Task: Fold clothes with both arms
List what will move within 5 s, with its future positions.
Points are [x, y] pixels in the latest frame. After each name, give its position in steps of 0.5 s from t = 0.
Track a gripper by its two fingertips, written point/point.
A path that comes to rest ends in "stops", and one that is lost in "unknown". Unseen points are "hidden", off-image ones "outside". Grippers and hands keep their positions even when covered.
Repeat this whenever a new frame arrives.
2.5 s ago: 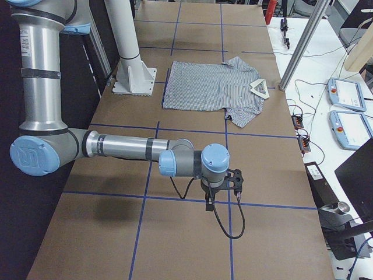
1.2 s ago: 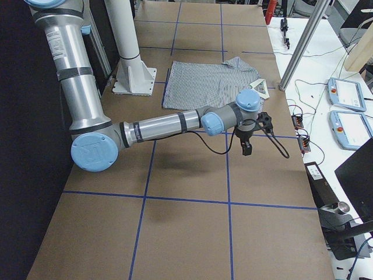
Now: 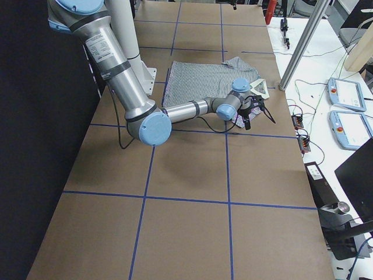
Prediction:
robot's right gripper: [244, 117]/[247, 129] [242, 117]/[245, 129] [241, 119]/[244, 130] [241, 122]/[243, 130] [242, 126]/[242, 126] [243, 113]/[243, 113] [245, 92]/[245, 92] [251, 89]/[251, 89] [248, 88]/[249, 91] [245, 92]/[248, 102] [241, 100]/[242, 112]

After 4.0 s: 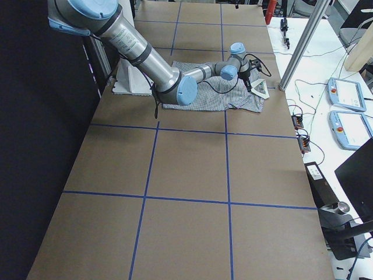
robot's right gripper: [248, 88]/[249, 91] [245, 92]/[248, 102] [241, 100]/[242, 112] [237, 101]/[238, 113] [237, 103]/[237, 109] [238, 101]/[238, 104] [237, 98]/[237, 102] [235, 98]/[235, 99] [231, 95]/[231, 95] [223, 91]/[224, 97] [226, 86]/[229, 97]

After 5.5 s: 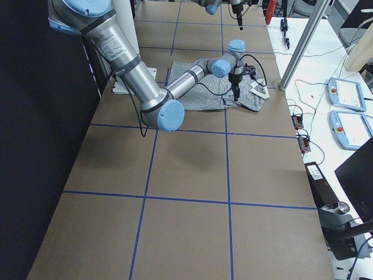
robot's left gripper: [241, 26]/[241, 31] [238, 43]/[239, 49] [239, 51]/[239, 58] [238, 55]/[239, 61] [237, 56]/[237, 62] [237, 59]/[237, 62] [238, 59]/[238, 59] [241, 65]/[241, 65] [242, 74]/[242, 74] [239, 70]/[242, 74] [224, 55]/[225, 59]
robot's right gripper: [233, 91]/[236, 101] [235, 91]/[242, 100] [234, 92]/[240, 103] [234, 92]/[240, 103] [234, 91]/[240, 102] [234, 91]/[240, 102] [234, 92]/[239, 103] [233, 92]/[239, 104] [233, 93]/[239, 104] [233, 94]/[239, 105] [226, 95]/[228, 107]

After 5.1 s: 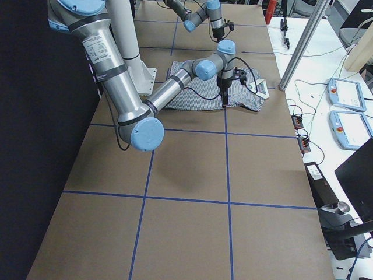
robot's left gripper: [222, 52]/[223, 57] [208, 43]/[208, 48] [205, 42]/[205, 47] [205, 42]/[205, 47] [205, 42]/[205, 47] [205, 42]/[205, 47] [205, 42]/[205, 47] [205, 42]/[205, 47] [197, 48]/[198, 53] [180, 57]/[183, 63] [176, 58]/[179, 64]
robot's right gripper: [221, 96]/[223, 107] [194, 94]/[192, 104] [178, 95]/[176, 105] [174, 100]/[171, 110] [170, 103]/[168, 112] [168, 103]/[166, 112] [167, 105]/[166, 111] [167, 107]/[167, 107] [167, 101]/[167, 102] [167, 100]/[167, 100] [167, 98]/[167, 99]

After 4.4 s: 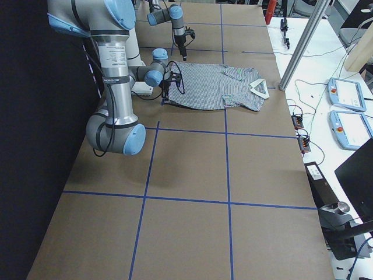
striped polo shirt: [214, 86] [214, 86] [214, 86] [214, 86] [214, 86] [214, 84] [210, 84] [206, 84] [205, 84] [211, 84] [217, 85]
robot's left gripper: [182, 56]/[185, 62] [176, 58]/[179, 64] [175, 59]/[178, 66] [175, 61]/[177, 66] [176, 64]/[176, 64] [175, 61]/[175, 61] [164, 52]/[164, 52] [155, 47]/[155, 47] [168, 47]/[168, 47] [189, 47]/[189, 47] [209, 49]/[209, 49]
robot's right gripper: [167, 100]/[167, 100] [167, 99]/[167, 99] [167, 98]/[167, 98] [167, 97]/[167, 97] [167, 97]/[167, 97] [166, 95]/[166, 95] [160, 92]/[160, 92] [151, 90]/[151, 90] [171, 87]/[171, 88] [199, 90]/[199, 91] [222, 92]/[222, 93]

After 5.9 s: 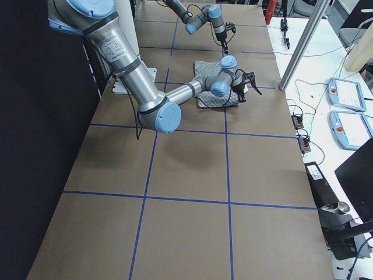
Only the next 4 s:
robot's left gripper: [227, 54]/[227, 55] [230, 54]/[230, 55] [230, 55]/[230, 55] [229, 51]/[231, 55] [227, 45]/[229, 50] stops
robot's right gripper: [244, 101]/[244, 102] [245, 99]/[245, 99] [243, 98]/[243, 99] [236, 94]/[236, 103] [218, 97]/[216, 110] [206, 100]/[204, 112] [202, 101]/[200, 111] [201, 106]/[201, 108] [197, 106]/[197, 107]

